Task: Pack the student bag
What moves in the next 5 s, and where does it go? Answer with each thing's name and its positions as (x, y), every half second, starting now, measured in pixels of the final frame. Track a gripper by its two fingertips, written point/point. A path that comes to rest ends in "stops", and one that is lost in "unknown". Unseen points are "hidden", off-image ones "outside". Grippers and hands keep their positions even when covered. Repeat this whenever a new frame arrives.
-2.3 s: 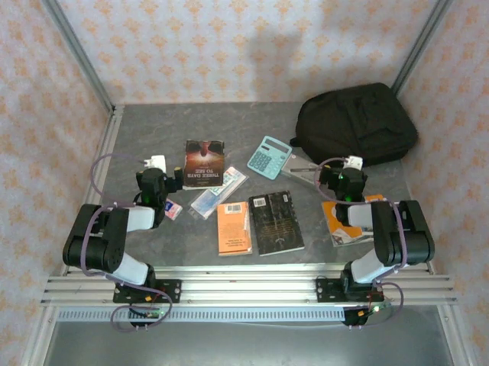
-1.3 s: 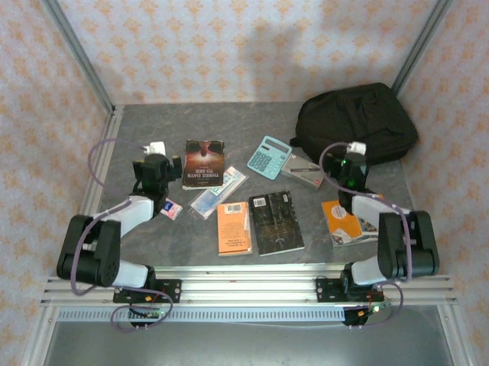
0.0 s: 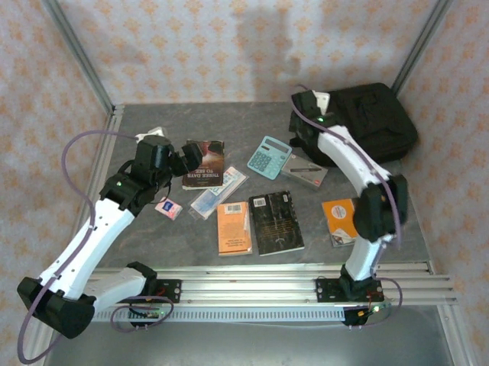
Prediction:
black backpack: (356, 125) (356, 125) (358, 125) (357, 127) (355, 129) (355, 128) (355, 128) (344, 135) (317, 154) (309, 160) (309, 160)
robot's left gripper: (167, 161)/(195, 150) (172, 168)/(197, 156) (175, 169)/(198, 157) (177, 169)/(198, 158) (178, 169)/(200, 159) (177, 169)/(200, 159) (178, 169)/(200, 159) (177, 169)/(200, 159) (175, 168)/(198, 158) (186, 166)/(209, 159) (222, 173)/(246, 174)
robot's right gripper: (303, 122)/(331, 126) (302, 131)/(311, 129) (312, 126)/(312, 126) (318, 108)/(318, 108) (295, 139)/(317, 133) (292, 128)/(305, 124) (302, 130)/(302, 130) (305, 115)/(305, 115) (243, 157)/(260, 156) (326, 148)/(341, 159) (337, 183)/(344, 198)

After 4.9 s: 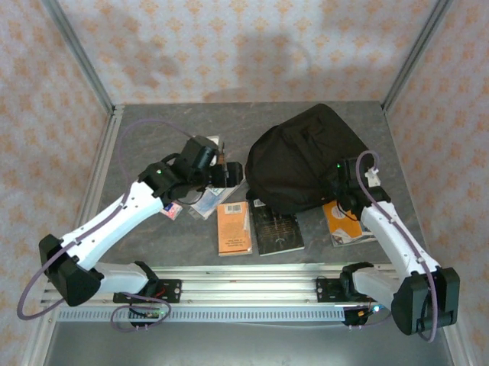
robot's left gripper: (215, 172)/(238, 172) (250, 179)/(274, 182) (275, 174)/(298, 176) (300, 184)/(318, 186) (307, 190)/(324, 192) (323, 191)/(323, 191) (309, 191)/(309, 191) (297, 185)/(299, 185) (293, 178)/(309, 178) (307, 176)/(322, 175) (316, 179)/(316, 179)
robot's right gripper: (338, 180)/(346, 195) (338, 190)/(340, 198) (336, 185)/(336, 185) (335, 184)/(335, 184) (333, 186)/(333, 186) (333, 186)/(333, 186) (334, 190)/(334, 190) (334, 191)/(334, 191) (331, 179)/(331, 179) stops

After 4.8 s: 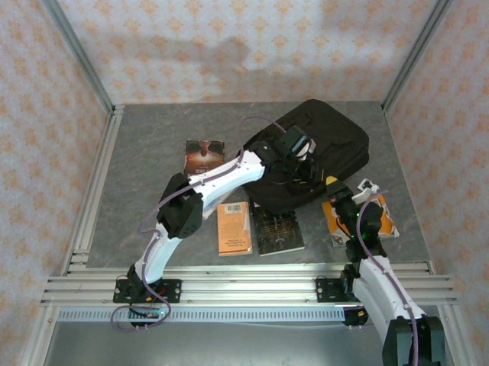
black backpack: (307, 156) (306, 157) (309, 159) (311, 156) (311, 156) (311, 156) (312, 157) (315, 157) (318, 156) (316, 156) (324, 165)
robot's left gripper: (312, 178)/(320, 178) (311, 180)/(311, 180) (293, 177)/(293, 177) (282, 180)/(282, 180) (289, 177)/(289, 177) (294, 180)/(294, 180) (290, 181)/(290, 181) (275, 178)/(275, 178) (266, 172)/(266, 172) (277, 166)/(277, 166) (306, 186)/(306, 186)
robot's right gripper: (329, 179)/(329, 179) (331, 181)/(331, 181) (336, 183)/(336, 183) (341, 179)/(341, 179) (342, 172)/(352, 189) (315, 174)/(321, 192) (319, 189)/(319, 189) (323, 191)/(323, 191) (329, 188)/(329, 188) (334, 173)/(347, 190) (347, 176)/(357, 197)

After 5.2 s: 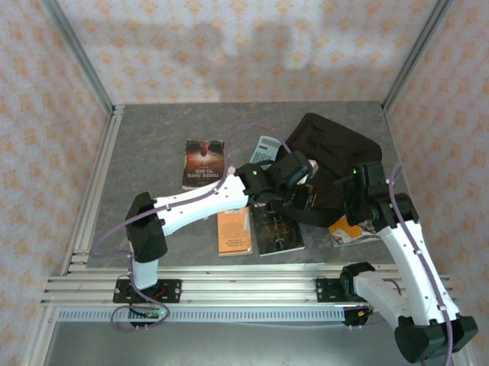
black backpack: (327, 169) (328, 171) (328, 171) (329, 170) (329, 169) (327, 168) (328, 171) (333, 175) stops
robot's left gripper: (311, 199)/(311, 199) (309, 202)/(309, 202) (304, 203)/(304, 203) (289, 197)/(289, 197) (280, 191)/(280, 191) (280, 186)/(280, 186) (305, 188)/(305, 188) (329, 207)/(329, 207) (334, 201)/(334, 201) (316, 196)/(316, 196) (301, 183)/(301, 183)
robot's right gripper: (341, 188)/(349, 210) (327, 198)/(332, 219) (330, 215)/(331, 216) (336, 215)/(336, 215) (339, 213)/(339, 213) (344, 199)/(351, 207) (353, 183)/(367, 204) (359, 204)/(366, 229) (343, 212)/(344, 227) (346, 221)/(346, 221) (349, 219)/(349, 219)

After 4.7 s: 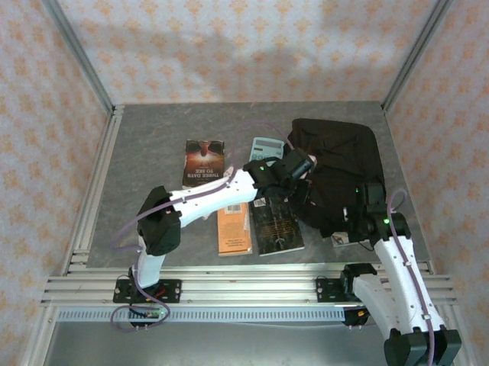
black backpack: (335, 176) (334, 171) (334, 169) (333, 168) (333, 166) (332, 165) (332, 165) (332, 165) (333, 163) (335, 156) (335, 159)
robot's left gripper: (306, 190)/(306, 190) (302, 179)/(302, 179) (304, 172)/(304, 172) (301, 172)/(301, 172) (297, 168)/(297, 168) (297, 164)/(297, 164) (291, 157)/(291, 157) (293, 139)/(293, 139) (288, 133)/(296, 133) (235, 120)/(252, 115) (217, 150)/(235, 145)
robot's right gripper: (348, 221)/(348, 221) (350, 215)/(350, 215) (349, 191)/(359, 207) (314, 187)/(327, 188) (302, 191)/(310, 190) (303, 191)/(303, 191) (303, 190)/(303, 190) (303, 191)/(303, 191) (302, 190)/(302, 190) (318, 155)/(318, 155) (272, 154)/(286, 165)

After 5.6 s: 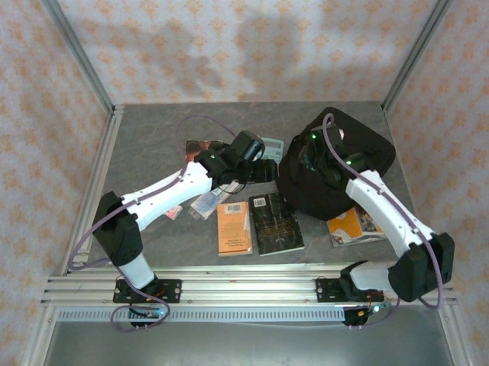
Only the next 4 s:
robot's left gripper: (257, 174)/(273, 172) (247, 174)/(261, 171) (247, 171)/(257, 170) (259, 156)/(275, 154) (284, 168)/(300, 165) (258, 169)/(272, 165) (260, 168)/(274, 164) (289, 158)/(304, 152) (293, 172)/(305, 167)
robot's right gripper: (307, 153)/(316, 157) (293, 164)/(305, 169) (303, 159)/(303, 159) (316, 141)/(316, 141) (315, 139)/(317, 140) (302, 160)/(313, 169) (308, 162)/(308, 162) (318, 155)/(318, 155) (320, 151)/(320, 151)

